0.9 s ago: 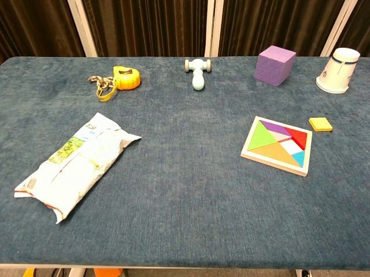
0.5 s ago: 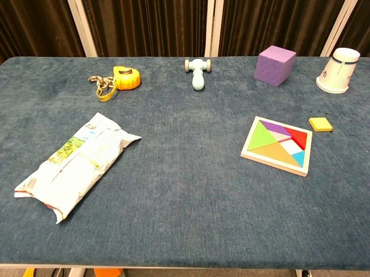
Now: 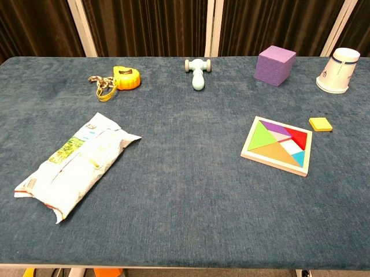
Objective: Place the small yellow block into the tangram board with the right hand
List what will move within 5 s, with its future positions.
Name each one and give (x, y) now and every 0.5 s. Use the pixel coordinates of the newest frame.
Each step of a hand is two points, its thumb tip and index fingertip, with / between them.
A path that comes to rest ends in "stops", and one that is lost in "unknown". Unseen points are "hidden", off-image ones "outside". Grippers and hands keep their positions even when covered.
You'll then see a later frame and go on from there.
small yellow square block: (320, 124) (320, 124) (320, 124) (320, 124) (322, 126) (325, 126) (318, 119) (294, 133) (292, 140) (290, 144) (290, 144)
right robot hand: outside (369, 117)/(346, 80) (351, 129)/(323, 93) (336, 134)/(313, 107) (330, 136)/(314, 117) (330, 134)/(318, 119) (325, 126)/(311, 111) (302, 140)/(285, 124) (300, 146)/(281, 129) (299, 148)/(277, 127) (299, 142)/(278, 122)

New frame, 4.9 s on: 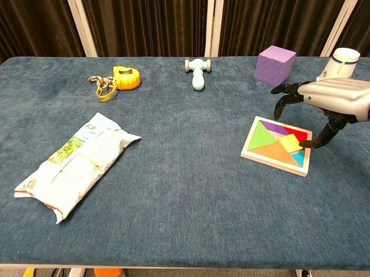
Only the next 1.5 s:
right robot hand: (299, 144)/(276, 119) (298, 136)/(283, 129) (299, 140)/(288, 139) (323, 120)/(300, 101)

